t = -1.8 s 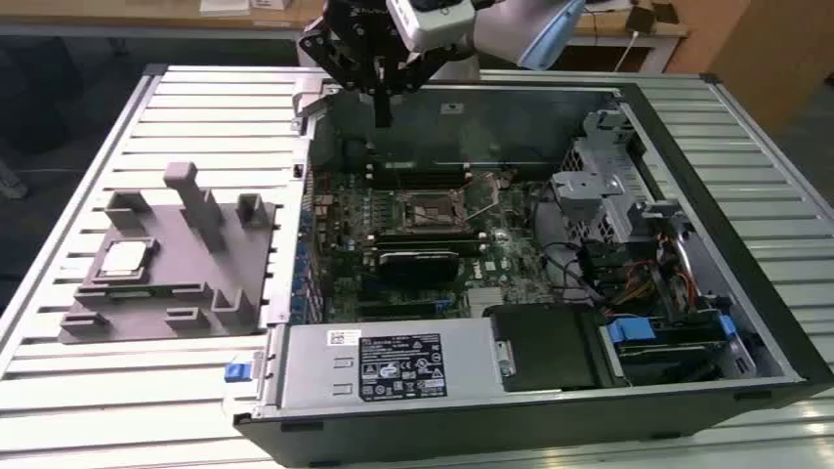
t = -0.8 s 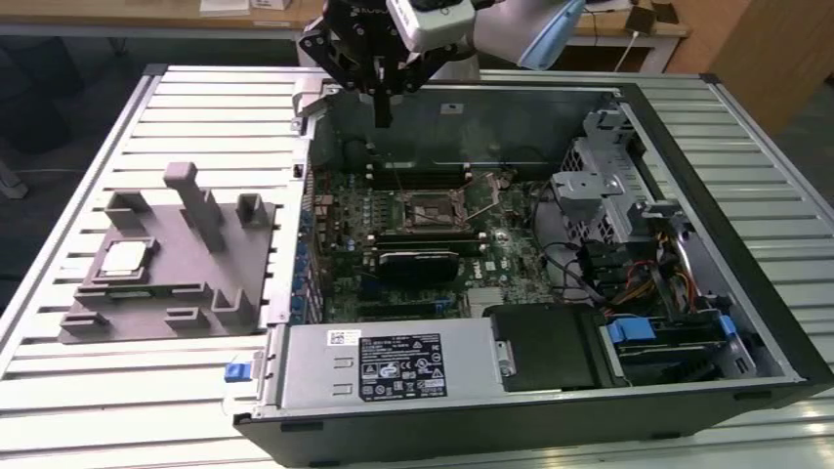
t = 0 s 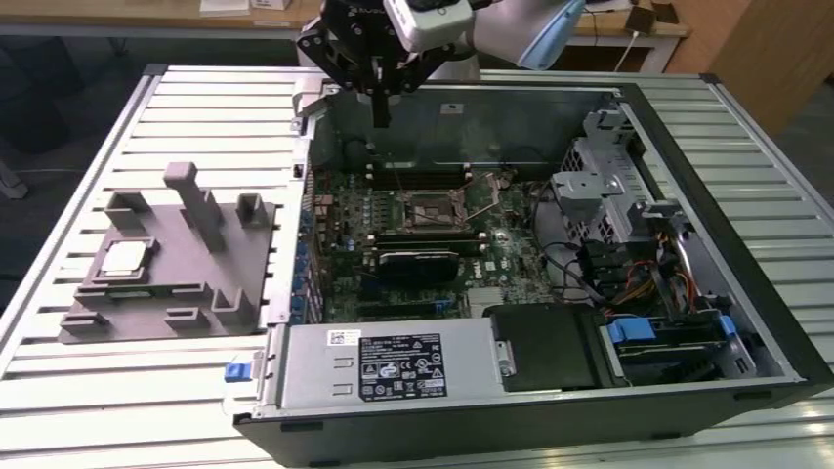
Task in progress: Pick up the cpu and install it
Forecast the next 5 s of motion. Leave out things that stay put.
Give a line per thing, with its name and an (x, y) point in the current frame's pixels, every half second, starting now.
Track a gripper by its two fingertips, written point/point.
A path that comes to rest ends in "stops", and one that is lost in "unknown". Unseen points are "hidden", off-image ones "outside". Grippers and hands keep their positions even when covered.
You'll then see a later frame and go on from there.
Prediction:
gripper: (385, 134)/(384, 134) (378, 134)/(378, 134) (372, 135)/(371, 135) (364, 135)/(363, 135) (356, 135)/(356, 135) (350, 135)/(350, 134) (343, 135)/(343, 135) (336, 134)/(335, 134) (330, 133)/(329, 133) (323, 133)/(322, 133) (314, 132)/(314, 132)

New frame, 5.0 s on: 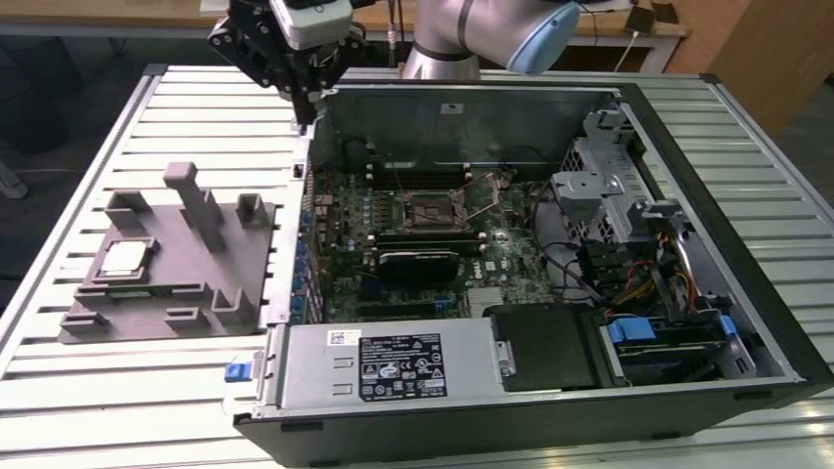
gripper: (314, 132)/(314, 132) (305, 132)/(304, 132) (292, 132)/(291, 132) (279, 134)/(278, 134) (268, 135)/(267, 135) (257, 138)/(257, 138) (247, 140)/(246, 140) (235, 142)/(235, 142) (221, 145)/(220, 145) (209, 147)/(209, 147) (199, 149)/(198, 149)

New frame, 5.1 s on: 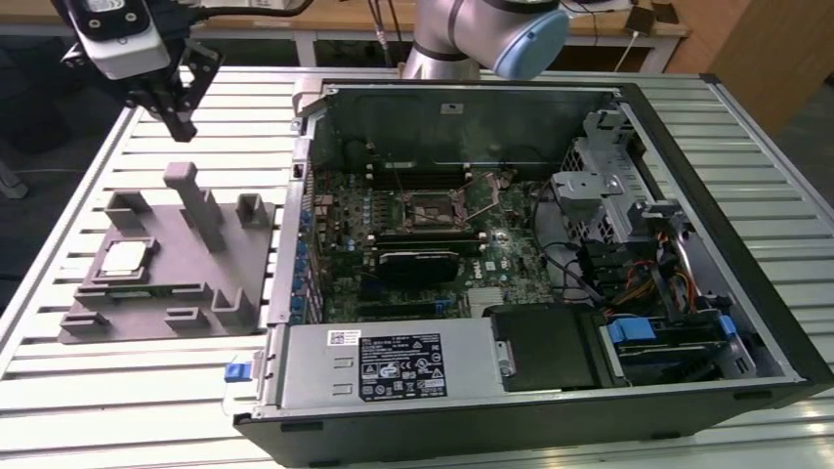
gripper: (197, 149)/(196, 149) (188, 152)/(187, 152) (180, 155)/(179, 155) (172, 158)/(171, 158) (165, 162)/(165, 162) (158, 167)/(157, 167) (152, 171)/(151, 171) (147, 175)/(146, 175) (142, 179)/(142, 179) (139, 183)/(138, 183) (135, 187)/(135, 187)

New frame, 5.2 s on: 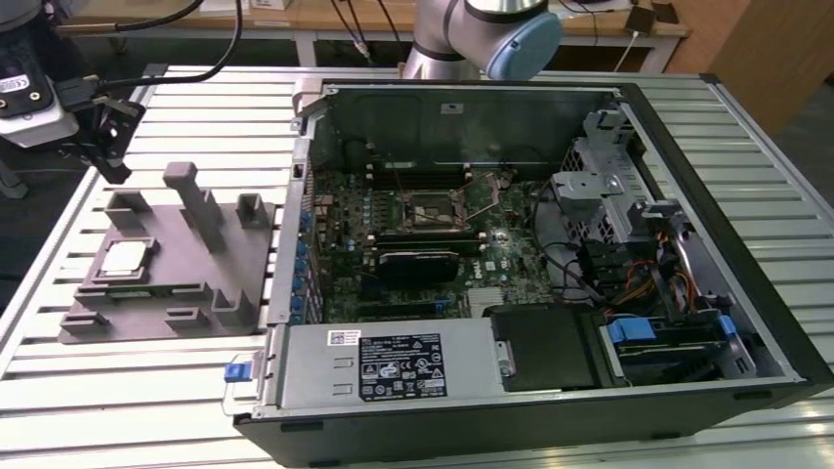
gripper: (134, 188)/(133, 188) (133, 189)/(133, 189) (133, 189)/(133, 189) (133, 190)/(133, 190) (133, 194)/(132, 194) (130, 200)/(130, 200) (129, 207)/(129, 207) (128, 213)/(128, 213) (127, 218)/(127, 218) (126, 221)/(126, 221) (125, 225)/(125, 225)

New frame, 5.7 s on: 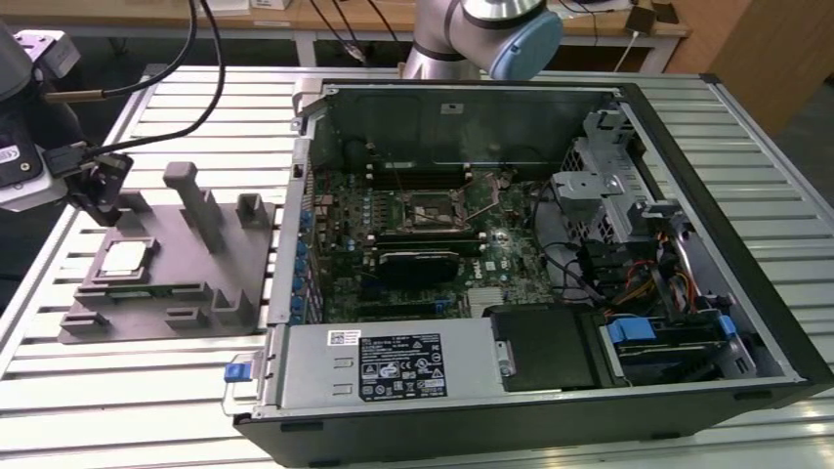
gripper: (125, 229)/(124, 229) (125, 233)/(124, 233) (123, 237)/(123, 237) (122, 241)/(121, 241) (124, 246)/(124, 246) (127, 250)/(126, 250) (130, 254)/(129, 254) (132, 258)/(131, 258) stops

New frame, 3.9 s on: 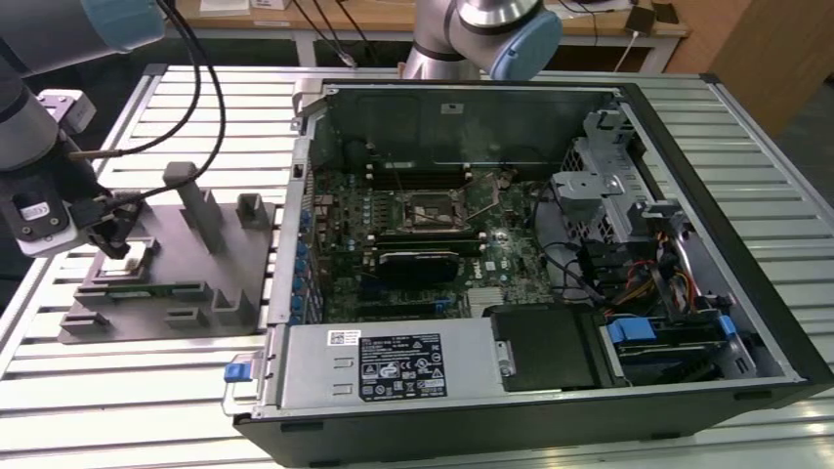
gripper: (133, 259)/(133, 259) (135, 262)/(135, 262) (135, 262)/(135, 262) (136, 262)/(135, 262) (141, 263)/(130, 262) (148, 262)/(122, 262) (153, 262)/(115, 261) stops

